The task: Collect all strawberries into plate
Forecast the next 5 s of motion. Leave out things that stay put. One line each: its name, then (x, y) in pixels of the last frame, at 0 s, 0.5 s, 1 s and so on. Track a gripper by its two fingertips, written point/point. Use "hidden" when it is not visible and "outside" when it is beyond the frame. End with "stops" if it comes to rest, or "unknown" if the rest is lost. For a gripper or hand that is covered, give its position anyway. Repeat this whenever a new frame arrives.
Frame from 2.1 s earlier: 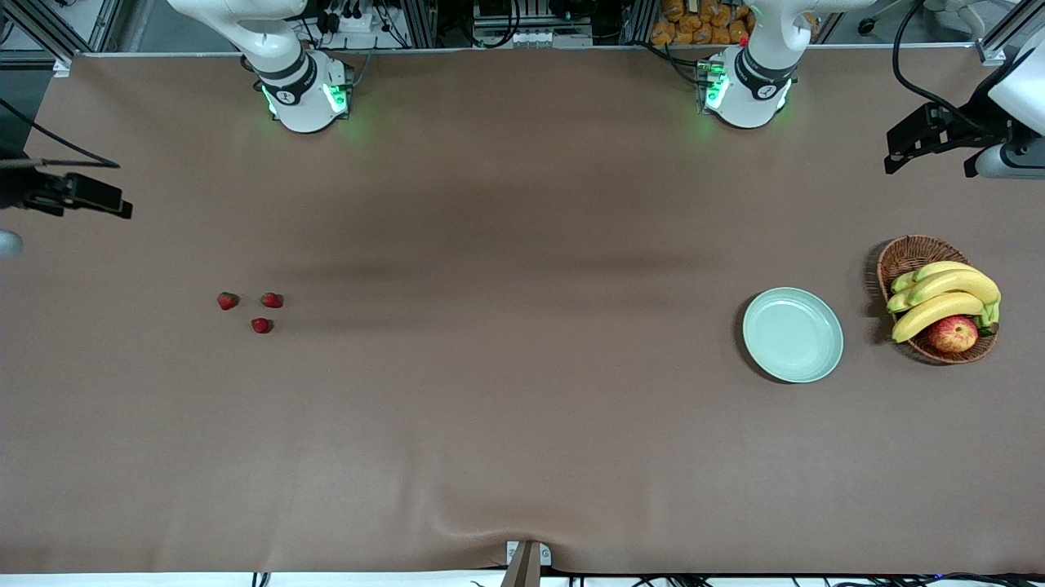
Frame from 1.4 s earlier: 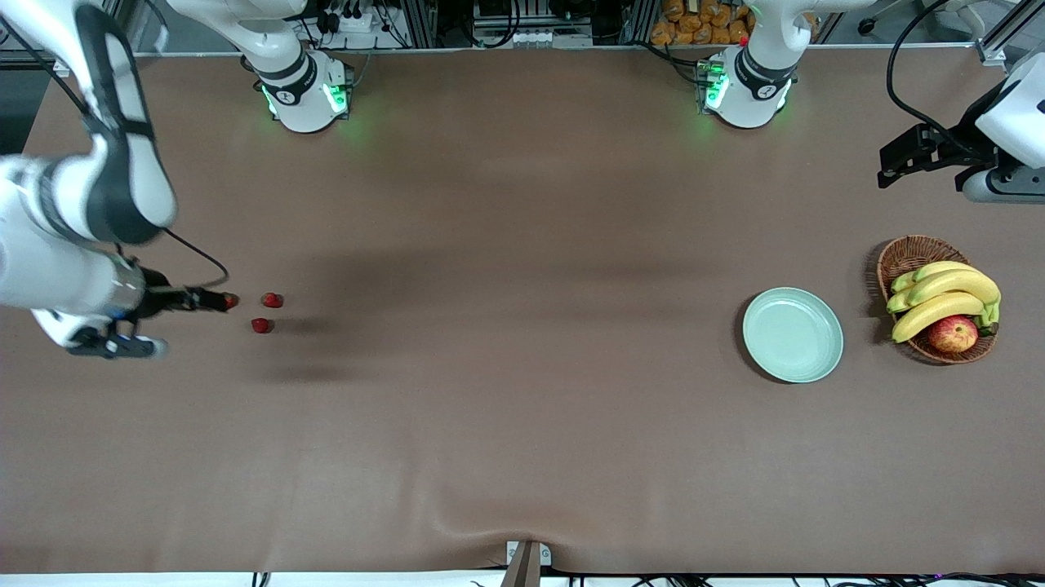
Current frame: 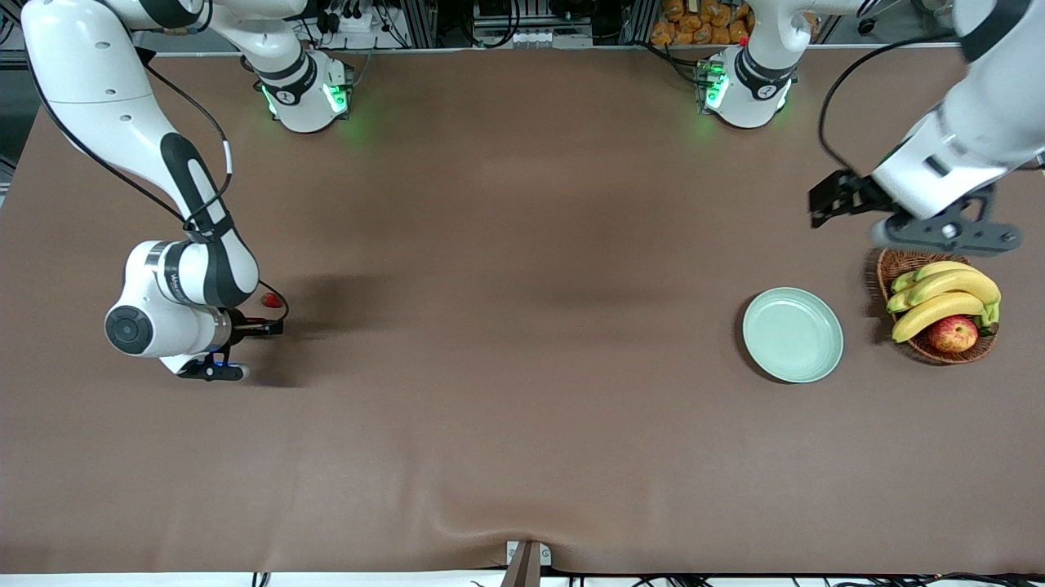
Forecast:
robot's left gripper: (815, 224)/(884, 230) (734, 264)/(796, 267) (663, 295)/(719, 291) (641, 299)/(695, 291) (651, 297)/(702, 289) (654, 302)/(699, 289) (621, 299)/(662, 279) (550, 303)/(584, 282) (529, 311)/(561, 296) stops
robot's right gripper: (245, 325)/(278, 326) (257, 325)/(271, 326) (269, 346)/(283, 346) (450, 305)/(462, 304) (525, 271)/(537, 270) (520, 280)/(544, 278) (473, 310)/(507, 312) (320, 329)/(357, 332) (260, 314)/(298, 308) (244, 306)/(281, 299) (255, 303)/(280, 298)

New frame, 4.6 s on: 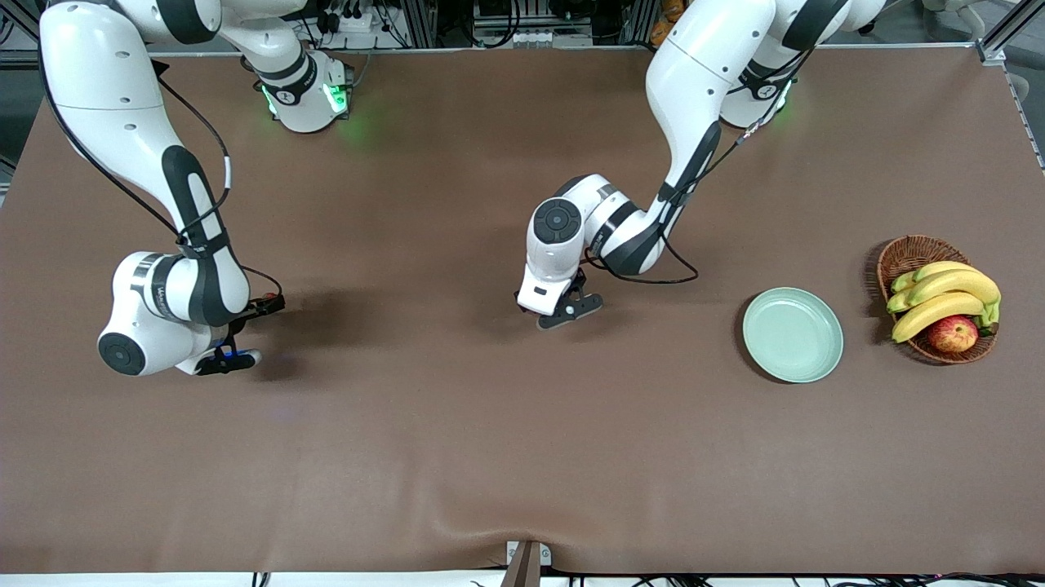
red strawberry: hidden hidden hidden hidden hidden (789, 349) (792, 362) stops
red strawberry: (271, 300) hidden hidden hidden (480, 293) (514, 293) (539, 293) (538, 277) (534, 256) (536, 251) hidden
robot's left gripper: (535, 310)/(561, 299) (535, 305)/(553, 297) (550, 312)/(563, 306) (646, 313)/(660, 305) (750, 315)/(765, 310) (771, 323)/(791, 320) (761, 317)/(807, 312) (688, 299)/(732, 286) (594, 292)/(634, 270) (526, 284)/(560, 259) (521, 273)/(547, 241)
robot's right gripper: (245, 306)/(281, 299) (258, 302)/(278, 299) (262, 303)/(274, 300) (264, 326)/(278, 323) (412, 302)/(424, 304) (510, 291)/(520, 295) (536, 289)/(546, 293) (516, 293)/(541, 305) (369, 316)/(403, 331) (253, 332)/(294, 337) (181, 326)/(226, 327)

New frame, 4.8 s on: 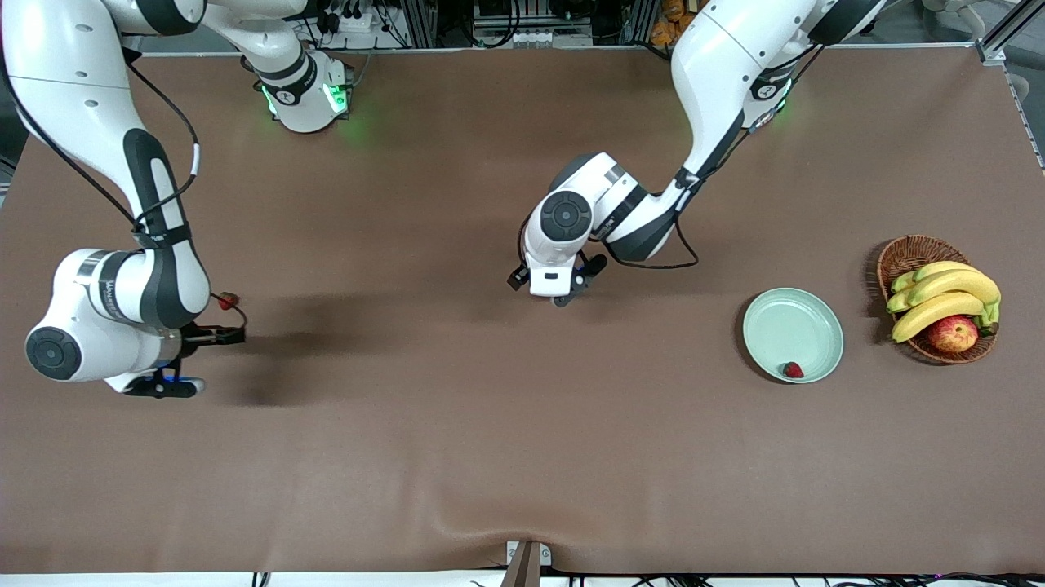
robot's left gripper: (521, 280)/(551, 250) (528, 265)/(550, 231) (533, 262)/(551, 229) (532, 262)/(547, 234) (532, 254)/(539, 243) (554, 274)/(562, 261) (677, 305)/(689, 294) (761, 312)/(776, 307) (781, 319)/(807, 316) (758, 316)/(803, 311) (690, 308)/(733, 295)
robot's right gripper: (197, 330)/(241, 332) (171, 316)/(213, 318) (182, 309)/(223, 311) (202, 301)/(235, 303) (215, 300)/(233, 301) (222, 302)/(235, 302) (307, 322)/(319, 325) (439, 300)/(450, 306) (512, 302)/(522, 309) (544, 302)/(553, 309) (531, 306)/(553, 324)

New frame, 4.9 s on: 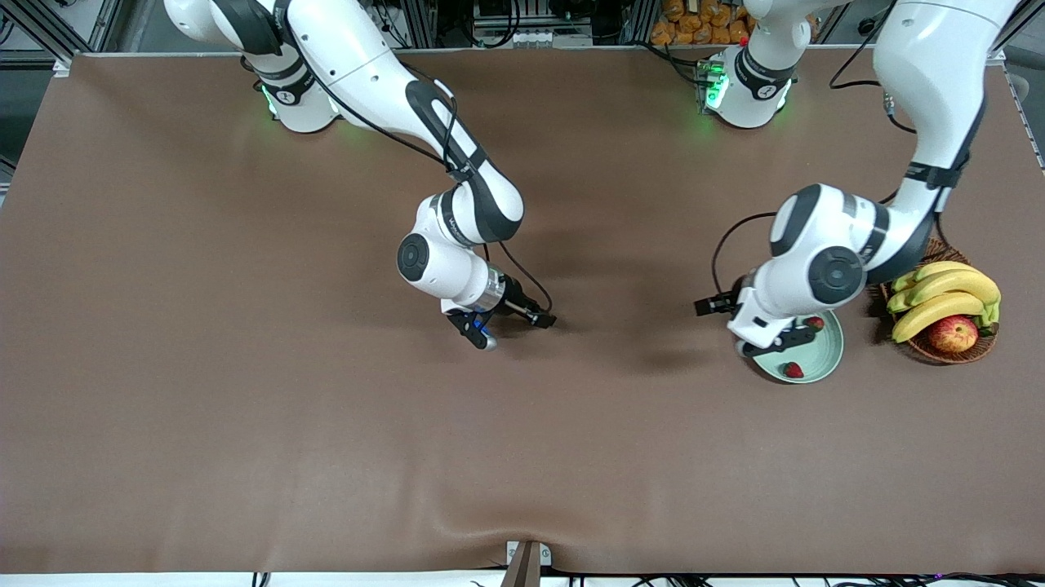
robot's left gripper: (704, 309)/(747, 298) (615, 306)/(656, 288) (547, 331)/(583, 307) (512, 338)/(545, 320) (514, 335)/(541, 321) (520, 336)/(544, 327) (529, 335)/(542, 330) (567, 332)/(582, 325) (662, 316)/(679, 311) (757, 311)/(774, 311) (778, 325)/(793, 326)
robot's right gripper: (536, 306)/(553, 320) (502, 320)/(525, 345) (332, 322)/(363, 350) (185, 300)/(227, 315) (92, 268)/(150, 269) (44, 214)/(109, 212) (38, 208)/(103, 207) (46, 207)/(109, 204) (49, 213)/(113, 211) (55, 221)/(119, 219) (57, 222)/(120, 220)

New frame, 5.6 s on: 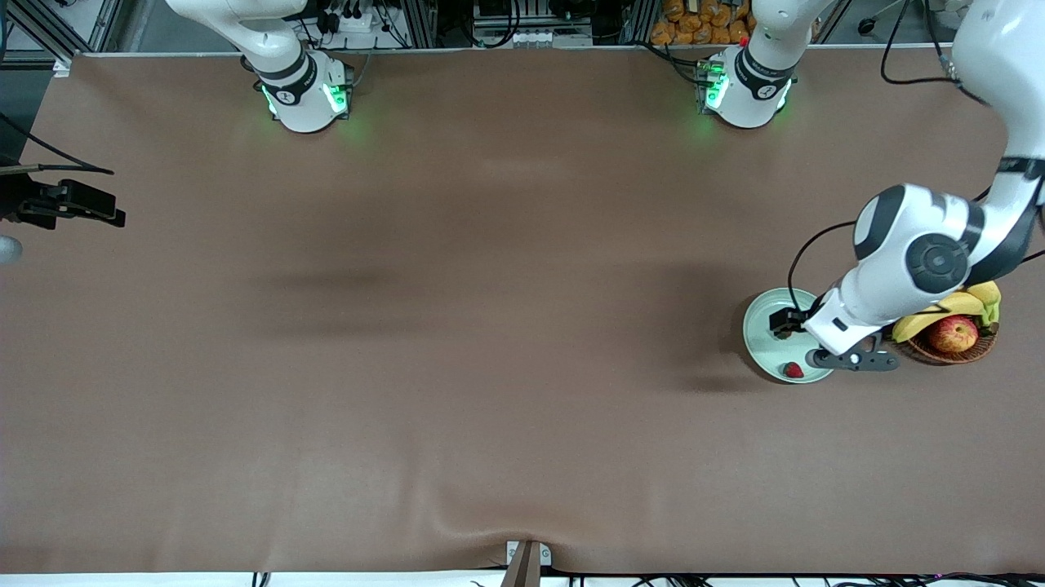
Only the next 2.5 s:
robot's left gripper: (779, 333)/(827, 335) (816, 285)/(875, 284) (859, 256)/(928, 252) (854, 214)/(929, 209) (892, 205)/(964, 193) (894, 176)/(963, 162)

